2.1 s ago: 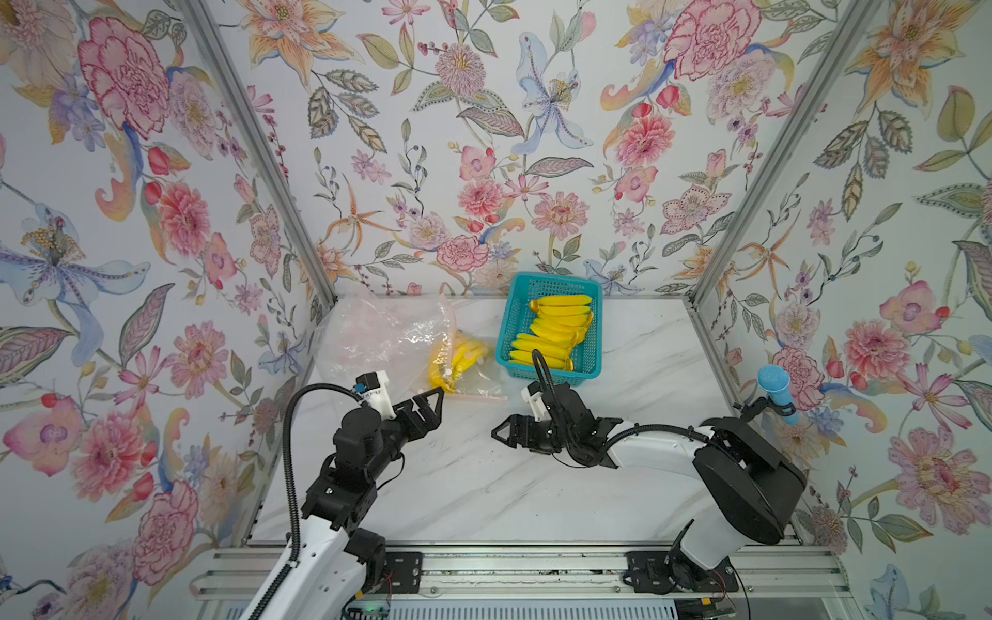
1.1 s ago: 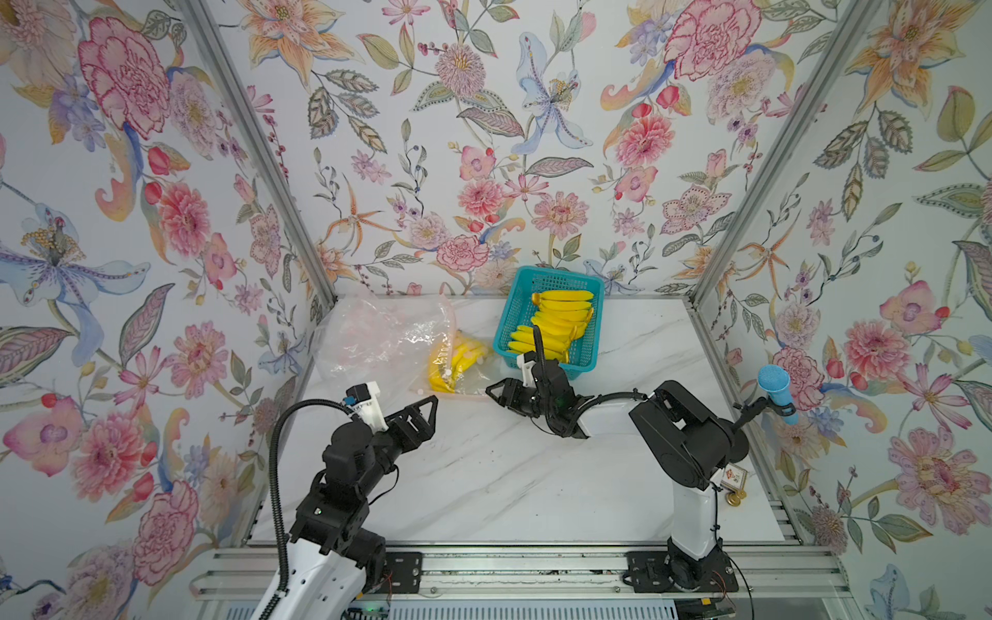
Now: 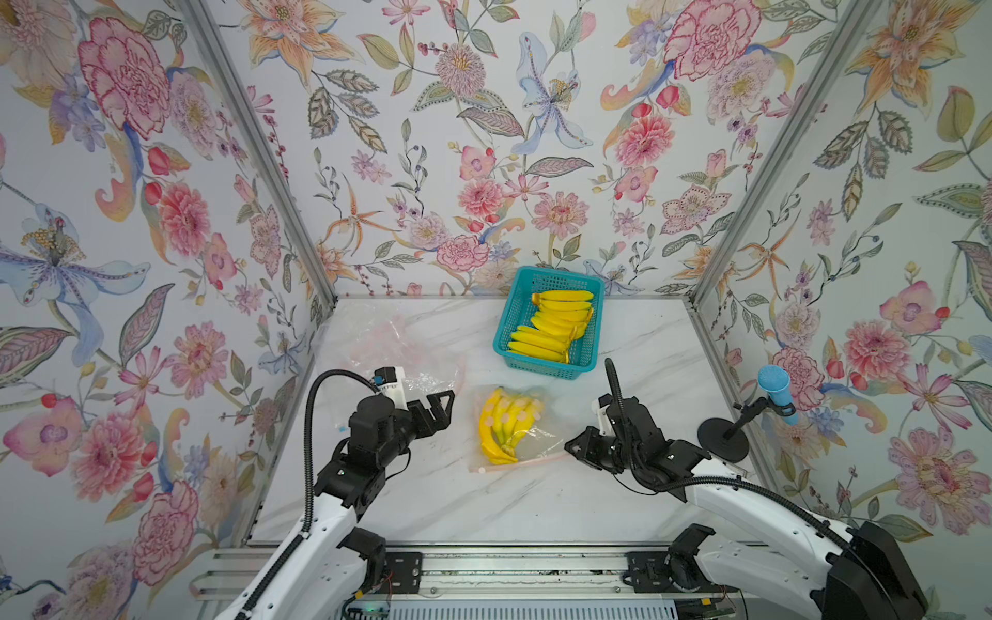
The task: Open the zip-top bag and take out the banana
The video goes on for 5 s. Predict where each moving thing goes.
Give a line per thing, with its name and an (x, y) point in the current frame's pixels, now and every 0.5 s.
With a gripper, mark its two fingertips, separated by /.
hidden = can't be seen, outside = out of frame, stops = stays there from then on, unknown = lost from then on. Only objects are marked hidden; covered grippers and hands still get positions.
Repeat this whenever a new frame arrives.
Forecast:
clear zip-top bag: (516, 428) (520, 429) (519, 429) (518, 428) (516, 425) (507, 442) (516, 457) (519, 445) stops
larger yellow banana bunch: (516, 422) (519, 423) (519, 423) (518, 422) (515, 419) (505, 434) (519, 450) (526, 445) (532, 445) stops
smaller yellow banana bunch: (493, 429) (496, 431) (496, 431) (495, 429) (491, 425) (491, 447) (507, 463) (505, 448) stops
robot's left gripper: (422, 402)/(453, 394) (439, 406)/(470, 400) (435, 411)/(465, 405) (434, 414)/(463, 406) (432, 414)/(461, 407) (433, 388)/(468, 393) (459, 384)/(483, 414) (459, 393)/(478, 423) (463, 414)/(469, 431) (463, 413)/(468, 429) (465, 400)/(471, 416)
robot's right gripper: (565, 447)/(567, 448) (574, 460)/(594, 451) (553, 489)/(557, 465) (558, 479)/(557, 461) (541, 452)/(541, 451) (539, 445)/(539, 444) (556, 455)/(556, 455) (544, 422)/(544, 422) (545, 429)/(545, 428) stops

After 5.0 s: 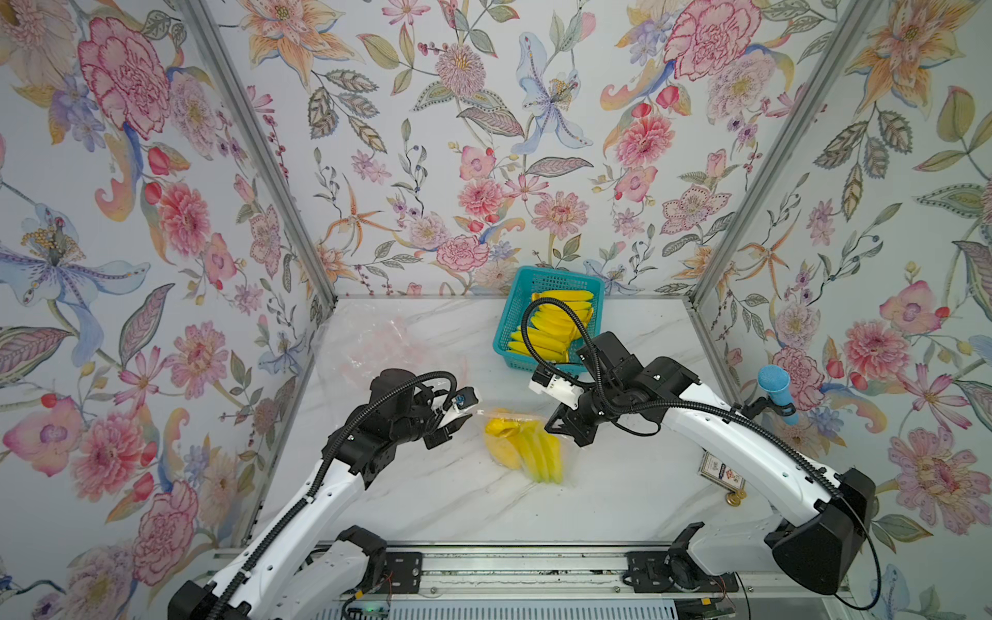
clear zip-top bag: (524, 443) (524, 444) (524, 445) (526, 450) (529, 458) (528, 460) (526, 460) (512, 443) (501, 430) stops
larger yellow banana bunch: (535, 450) (535, 450) (534, 452) (533, 458) (530, 465) (528, 467) (526, 467) (514, 450) (505, 436) stops
smaller yellow banana bunch: (505, 443) (505, 444) (505, 445) (504, 449) (502, 454) (498, 455) (495, 453) (484, 436) (479, 423) stops
robot's left gripper: (465, 400)/(471, 416) (468, 408)/(472, 419) (473, 415)/(474, 416) (480, 418)/(480, 419) (483, 425)/(483, 426) (482, 425)/(482, 426) (479, 425)/(480, 426) (456, 395)/(457, 396) (467, 378)/(468, 379) (481, 388)/(481, 389) (484, 391)/(484, 392)
robot's right gripper: (547, 430)/(547, 429) (549, 432)/(549, 432) (550, 434)/(550, 433) (534, 434)/(540, 410) (492, 435)/(495, 412) (489, 430)/(491, 414) (489, 419)/(489, 418) (539, 420)/(539, 419) (563, 443)/(564, 442) (550, 448)/(558, 427) (520, 432)/(530, 413)

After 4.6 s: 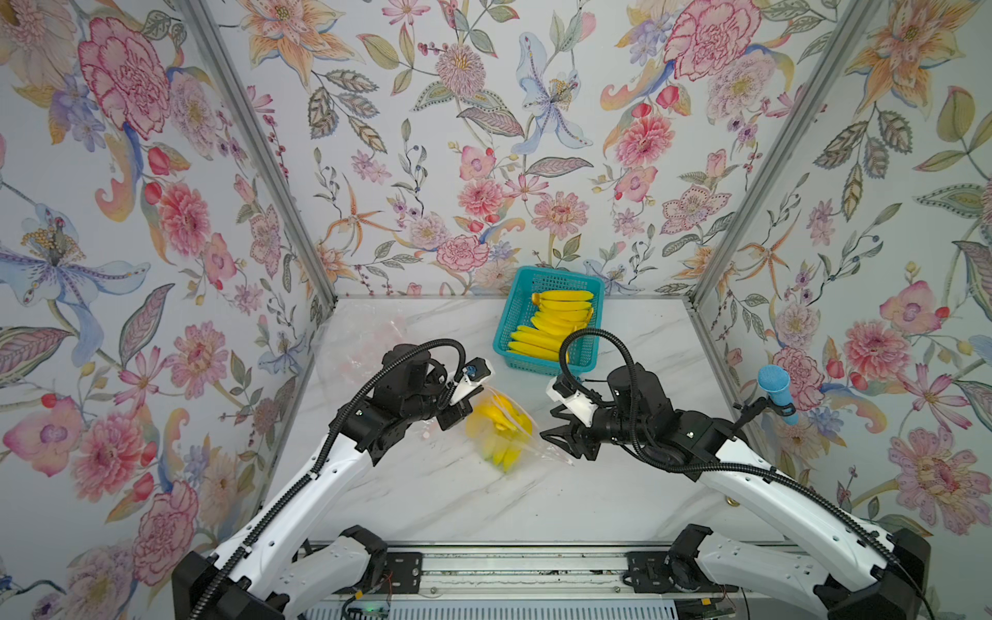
clear zip-top bag: (502, 431) (506, 433) (508, 434) (508, 434) (509, 434) (521, 423) (533, 415) (523, 425) (515, 420) (506, 416) (497, 416)
larger yellow banana bunch: (504, 432) (505, 435) (505, 437) (505, 437) (505, 438) (516, 424) (529, 411) (521, 422) (513, 417) (504, 412) (498, 413)
smaller yellow banana bunch: (485, 423) (484, 426) (484, 428) (484, 428) (484, 429) (498, 420) (514, 415) (502, 427) (498, 424) (492, 420) (488, 424)
robot's left gripper: (482, 389)/(482, 390) (484, 391)/(484, 392) (484, 391)/(484, 392) (484, 391)/(484, 392) (484, 392)/(485, 394) (480, 374)/(494, 402) (462, 362)/(495, 373) (463, 420)/(498, 414) (470, 434)/(499, 425) (475, 433)/(478, 432) (472, 401)/(473, 401)
robot's right gripper: (541, 435)/(551, 415) (522, 429)/(532, 411) (526, 420)/(537, 405) (522, 413)/(533, 398) (527, 420)/(534, 411) (533, 412)/(533, 412) (527, 392)/(528, 392) (508, 389)/(509, 389) stops

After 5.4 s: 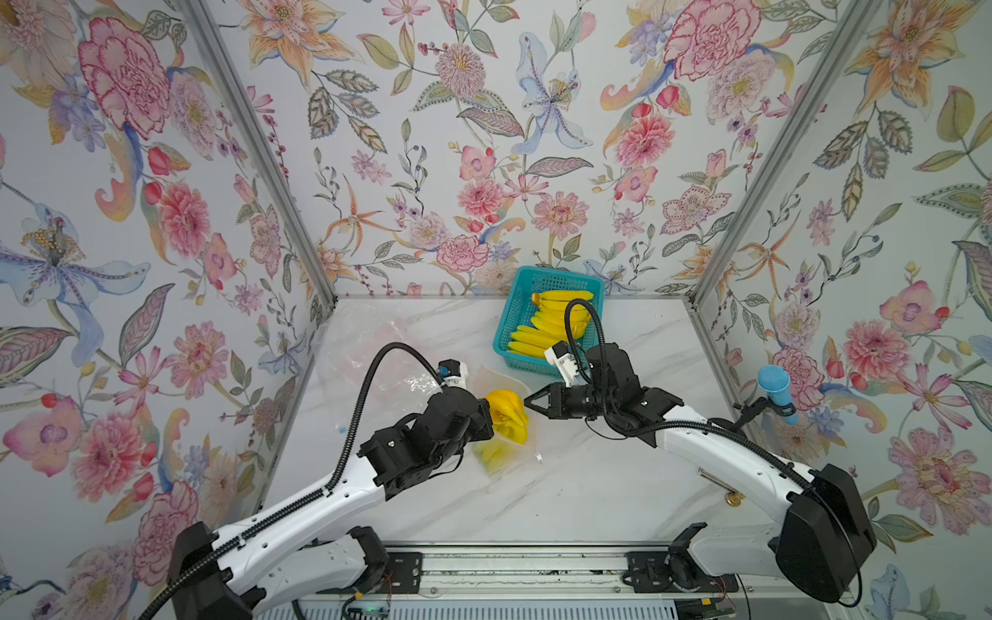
clear zip-top bag: (504, 428) (512, 438) (514, 444) (516, 448) (516, 451) (514, 459) (524, 459) (527, 457) (521, 453) stops
larger yellow banana bunch: (507, 420) (518, 425) (520, 432) (519, 439) (518, 440) (515, 444) (531, 424) (551, 387) (558, 336) (546, 315) (538, 319)
smaller yellow banana bunch: (494, 443) (498, 453) (500, 458) (499, 462) (498, 465) (494, 471) (505, 462) (504, 459) (493, 461) stops
robot's left gripper: (487, 405)/(488, 405) (503, 405)/(504, 405) (515, 415)/(516, 415) (520, 420)/(520, 420) (518, 422)/(518, 422) (517, 423)/(517, 423) (521, 419)/(522, 419) stops
robot's right gripper: (525, 402)/(526, 402) (541, 396)/(550, 395) (528, 434)/(538, 431) (531, 441)/(544, 435) (526, 437)/(537, 431) (525, 432)/(526, 431) (541, 413)/(542, 412) (579, 373)/(581, 372) (603, 306)/(605, 305) (571, 308)/(572, 308) (553, 307)/(567, 308)

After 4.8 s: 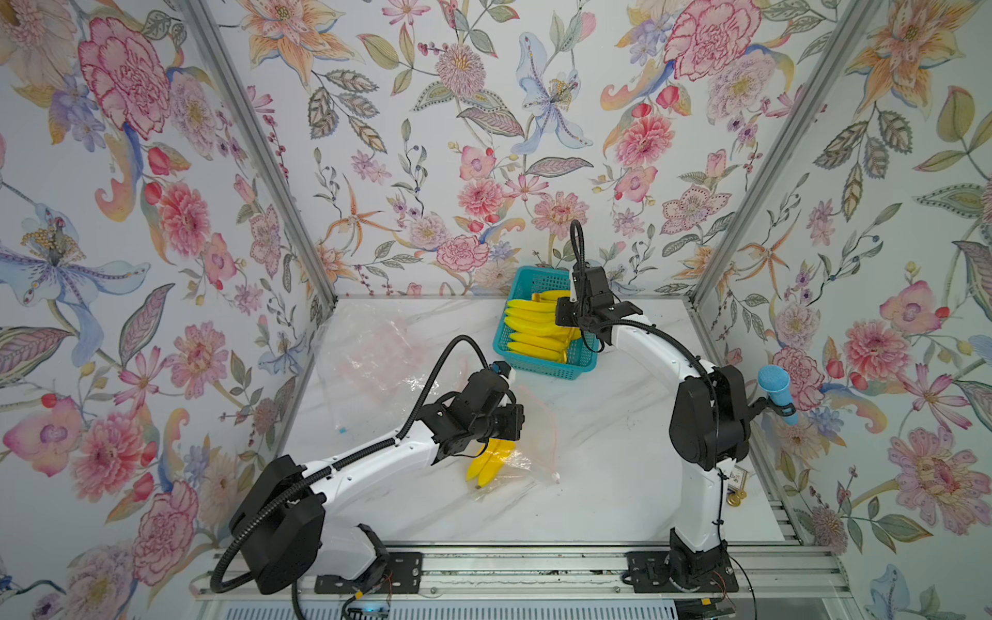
robot's left gripper: (522, 418)/(523, 418) (528, 422)/(529, 422) (525, 418)/(526, 418) (522, 410)/(523, 410) (520, 406)/(521, 406) (532, 408)/(532, 408) (534, 408)/(534, 408) (534, 409)/(535, 409) (516, 403)/(526, 402) (485, 398)/(493, 396) (501, 393)/(507, 392)
robot's right gripper: (558, 308)/(567, 309) (552, 307)/(570, 307) (555, 374)/(573, 371) (533, 428)/(547, 425) (532, 434)/(544, 432) (523, 425)/(538, 422) (520, 419)/(535, 411) (511, 415)/(519, 409) (520, 408)/(527, 404) (514, 406)/(524, 400) (507, 401)/(516, 395)

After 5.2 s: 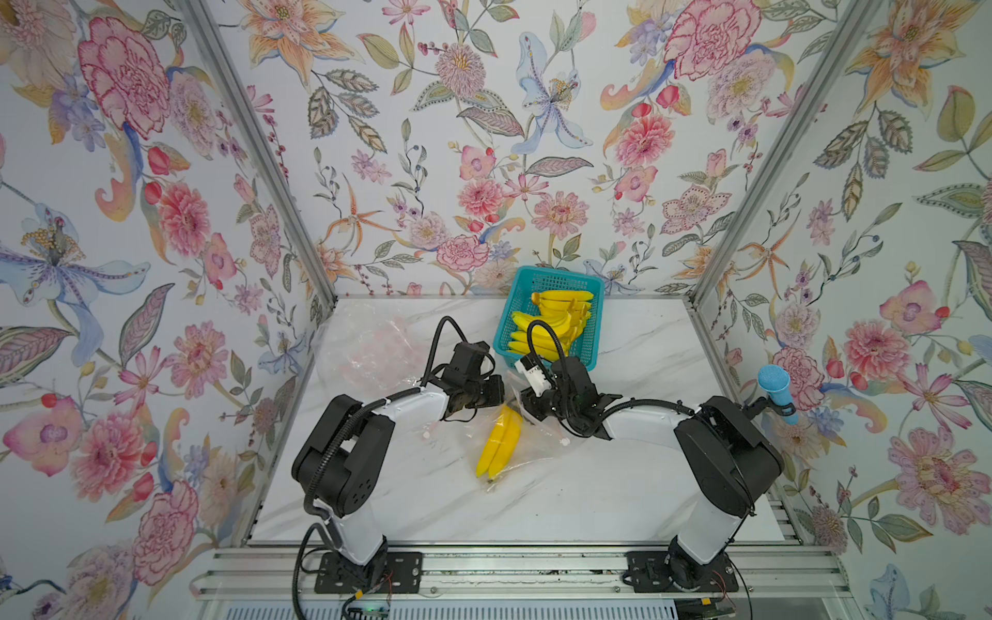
smaller yellow banana bunch: (499, 442) (496, 429) (547, 419) (566, 375) (557, 302) (540, 302) stops
robot's left gripper: (503, 393)/(509, 392) (495, 394)/(504, 394) (476, 412)/(485, 410) (474, 404)/(483, 403) (468, 422)/(479, 419) (445, 442)/(458, 438) (437, 433)/(458, 429) (429, 414)/(464, 407) (398, 412)/(433, 402) (385, 405)/(423, 398) (376, 400)/(419, 393)
robot's right gripper: (507, 403)/(514, 398) (519, 395)/(521, 394) (566, 387)/(568, 385) (631, 335)/(635, 333) (593, 275)/(597, 274) (561, 270)/(570, 266) (558, 260)/(573, 254) (590, 258)/(616, 256) (623, 349)/(660, 349) (630, 383)/(667, 384) (642, 391)/(682, 396)

